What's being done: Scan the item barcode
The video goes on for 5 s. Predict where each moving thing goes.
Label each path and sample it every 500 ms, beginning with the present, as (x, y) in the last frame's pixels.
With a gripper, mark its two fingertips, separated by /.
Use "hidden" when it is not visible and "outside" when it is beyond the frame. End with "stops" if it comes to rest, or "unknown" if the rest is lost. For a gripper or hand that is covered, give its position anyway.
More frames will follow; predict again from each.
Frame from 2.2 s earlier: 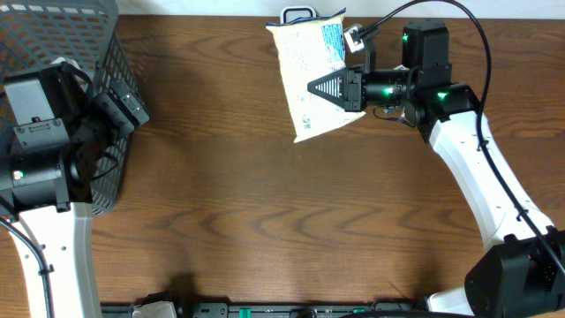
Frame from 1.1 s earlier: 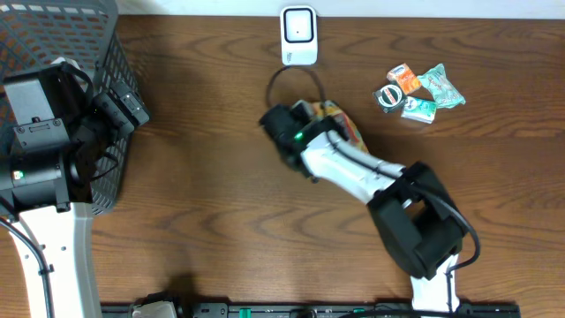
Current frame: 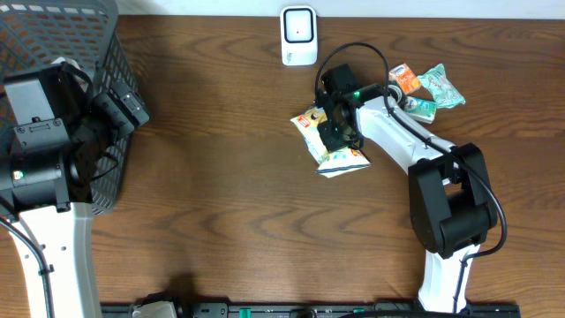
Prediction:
yellow and white snack bag: (331, 141) (305, 55) (296, 24) (299, 16) (364, 39) (444, 69) (508, 94) stops
mint green soft packet: (441, 87) (441, 87) (441, 87) (441, 87) (441, 87) (441, 87) (439, 86) (430, 86) (420, 85) (405, 84) (380, 83)
small orange pack: (403, 79) (403, 79) (403, 79) (403, 79) (403, 79) (403, 79) (402, 79) (396, 81) (389, 83) (375, 83) (352, 80)
dark green box with round white label: (389, 97) hidden (389, 97) (389, 97) (389, 97) (389, 97) (388, 97) (379, 98) (371, 99) (361, 101) (349, 105)
teal tissue pack: (418, 110) (418, 110) (418, 110) (418, 110) (418, 110) (418, 110) (417, 110) (409, 111) (400, 113) (390, 115) (376, 119)
robot's right gripper: (334, 141)/(334, 140) (312, 50)/(312, 50) (302, 10)/(302, 10) (313, 6)/(313, 6) outside (505, 74)/(535, 75) (468, 78)/(503, 82) (433, 71)/(458, 74) (431, 86)/(452, 91) (373, 90)/(391, 93) (378, 85)/(399, 88)

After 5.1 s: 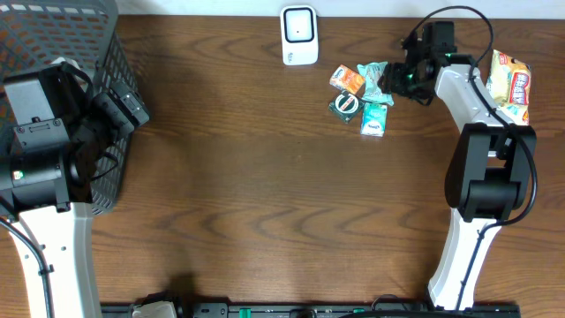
mint green soft packet: (375, 83) (376, 74) (378, 60) (368, 47) (331, 118) (306, 163) (306, 161) (305, 159) (304, 159) (299, 159) (296, 168)
robot's right gripper: (380, 82)/(401, 85) (371, 78)/(389, 79) (382, 88)/(384, 88) (367, 59)/(370, 59) (307, 141)/(309, 141) (311, 159)/(327, 160) (286, 145)/(304, 138) (287, 177)/(306, 160) (293, 174)/(305, 164) (300, 168)/(303, 166) (289, 162)/(289, 162)

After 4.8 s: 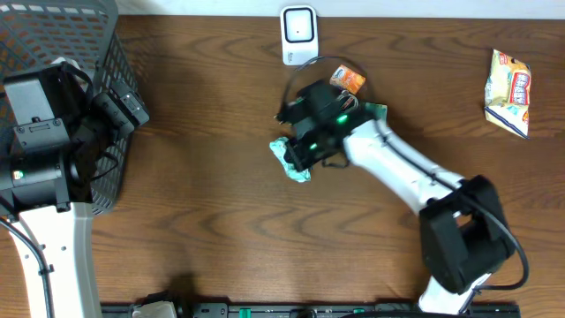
mint green soft packet: (291, 160) (302, 180) (310, 172) (310, 172) (309, 173) (315, 142) (322, 105) (315, 155) (316, 171) (316, 171) (321, 165)
robot's right gripper: (287, 159)/(287, 159) (299, 177)/(301, 177) (326, 147)/(337, 152) (308, 162)/(328, 160) (309, 171)/(314, 170) (307, 146)/(307, 146) (331, 90)/(331, 90) (329, 92)/(329, 92) (313, 144)/(330, 137) (299, 194)/(314, 176) (315, 181)/(327, 164)

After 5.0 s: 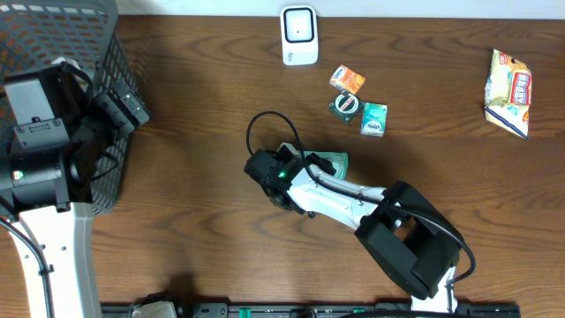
mint green soft packet: (321, 165) (320, 148) hidden (307, 161) (327, 170) (325, 171) (322, 172) (311, 171) (321, 125) (316, 106) (320, 102)
robot's right gripper: (315, 181)/(327, 164) (324, 163)/(334, 151) (314, 161)/(314, 161) (300, 172)/(300, 172) (334, 164)/(342, 166) (319, 169)/(334, 170) (317, 173)/(325, 173) (308, 172)/(308, 172) (318, 126)/(318, 126) (312, 110)/(312, 110) (317, 105)/(317, 105)

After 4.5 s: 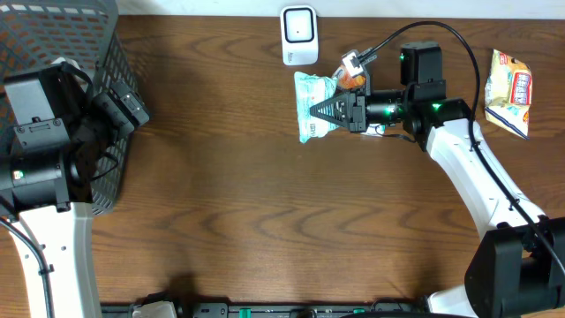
mint green soft packet: (316, 106) (320, 102) (323, 100) (322, 123) (320, 152) (318, 181) (318, 187) (316, 183) (313, 177) (310, 171) (303, 165)
robot's right gripper: (312, 110)/(312, 110) (317, 105)/(317, 105) (318, 104)/(318, 104) (324, 114)/(324, 114) (344, 148)/(344, 148) (320, 185)/(334, 173) (314, 180)/(328, 169) (315, 187)/(321, 182) (298, 128)/(298, 128) (297, 166)/(318, 153) (307, 173)/(310, 171)

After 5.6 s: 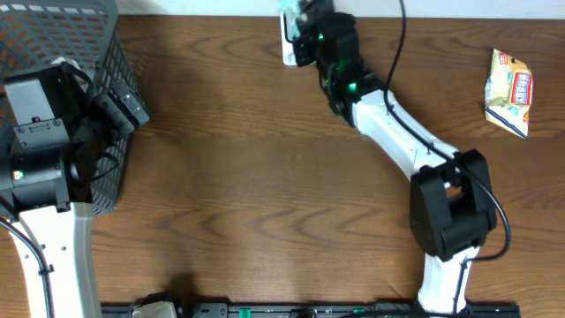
mint green soft packet: (293, 7) (301, 5) (309, 4) (448, 60) (476, 86) (473, 81) stops
robot's right gripper: (302, 19)/(305, 18) (298, 6)/(301, 6) (317, 18)/(320, 18) (453, 64)/(456, 64) (433, 82)/(471, 91) (328, 101)/(361, 109) (287, 115)/(322, 113) (285, 128)/(329, 109) (309, 121)/(355, 102) (333, 82)/(375, 78) (354, 111)/(394, 113)

